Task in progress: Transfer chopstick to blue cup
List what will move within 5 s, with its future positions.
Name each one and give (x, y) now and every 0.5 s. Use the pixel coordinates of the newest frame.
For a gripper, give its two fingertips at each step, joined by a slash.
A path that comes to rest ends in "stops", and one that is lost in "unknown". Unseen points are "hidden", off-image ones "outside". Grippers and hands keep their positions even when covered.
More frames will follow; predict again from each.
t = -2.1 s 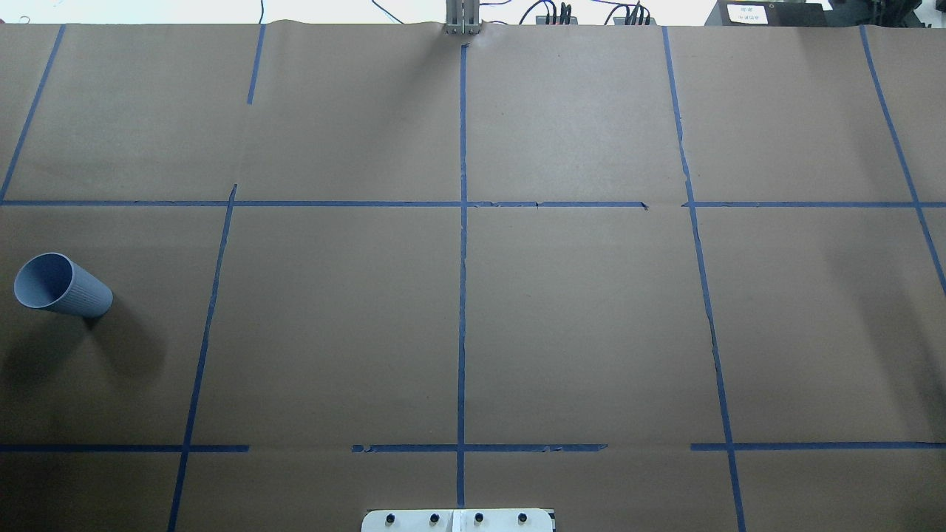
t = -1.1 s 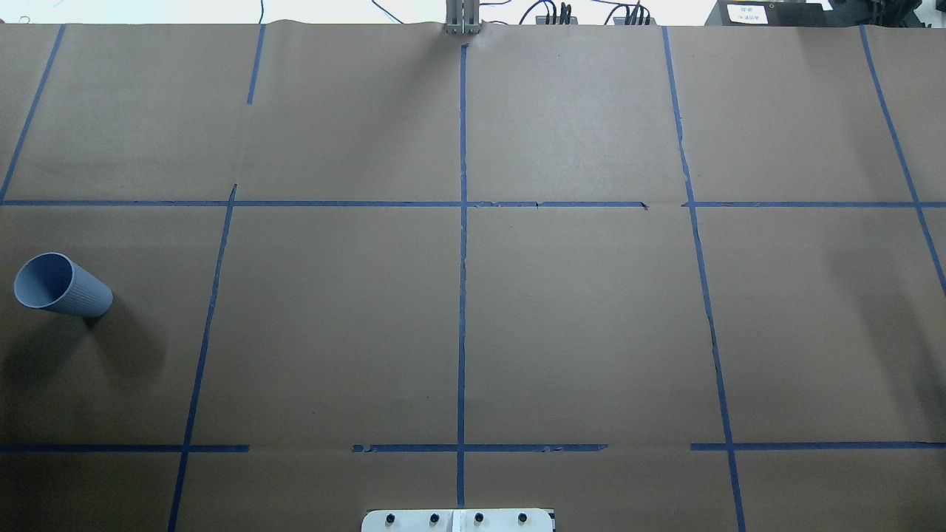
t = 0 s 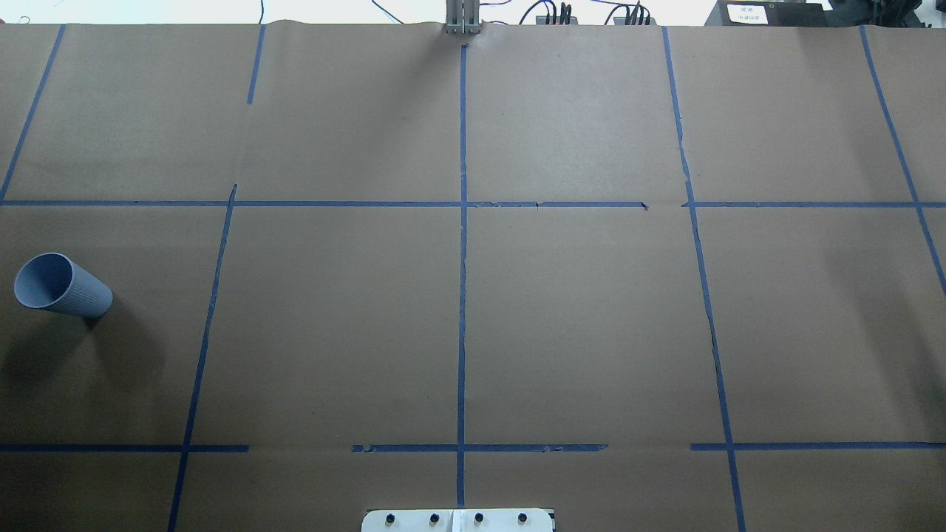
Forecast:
blue cup: (62, 285) (62, 285) (63, 285) (69, 282) (76, 278) (87, 273) (177, 226) (392, 258) (451, 265) stops
left gripper: outside outside (41, 278)/(30, 282) (50, 276)/(39, 281) (60, 275)/(49, 280) (74, 271)/(62, 277) (162, 227)/(151, 231) (385, 252)/(371, 265) (447, 257)/(432, 270) (396, 241)/(384, 258) (345, 226)/(335, 245)

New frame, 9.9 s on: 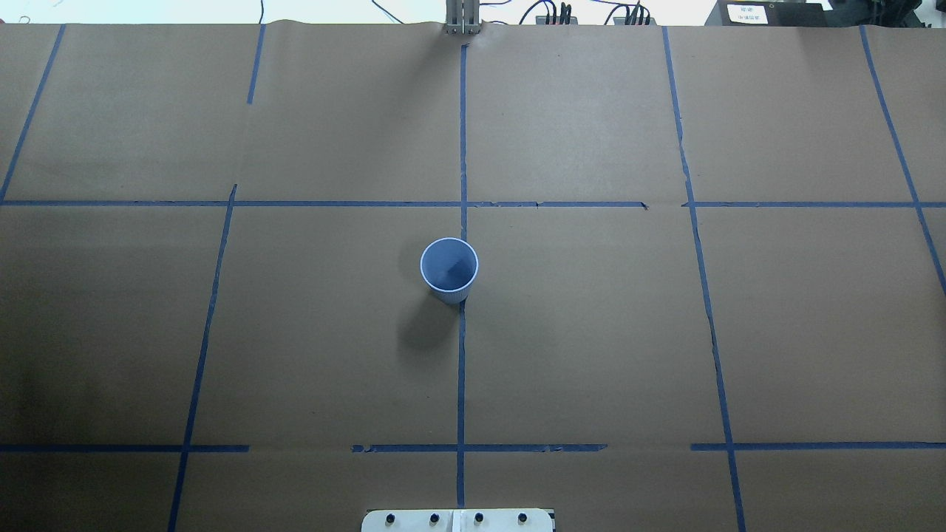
pink chopstick: hidden hidden hidden hidden hidden (839, 175) (689, 193) (545, 207) (470, 212) (462, 236) (464, 246)
right gripper: outside outside outside outside outside (873, 112)/(882, 116) (719, 131)/(729, 136) (566, 151)/(577, 155) (486, 157)/(496, 160) (471, 187)/(483, 190) (472, 200)/(484, 203)

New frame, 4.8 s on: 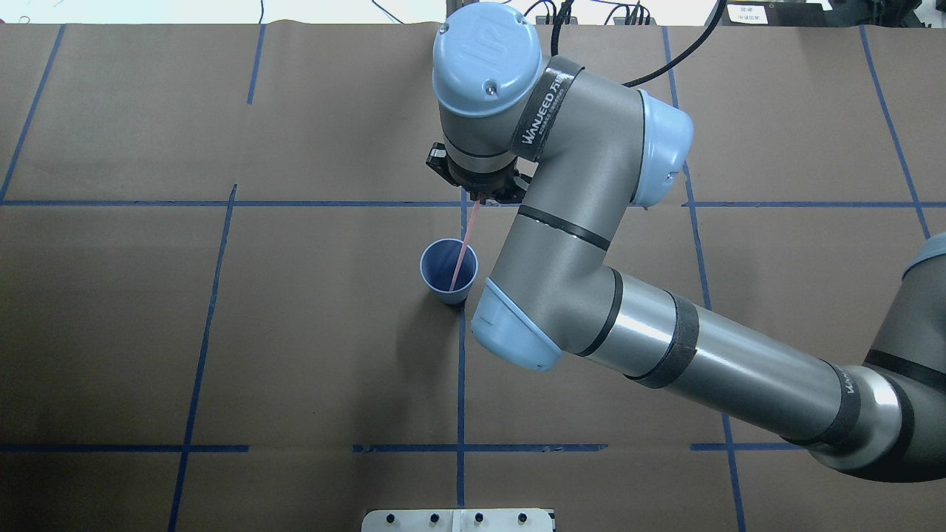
right gripper: (471, 198)/(483, 201) (473, 203)/(486, 206) (462, 185)/(510, 200) (566, 160)/(626, 170) (699, 136)/(764, 135) outside outside outside outside outside outside

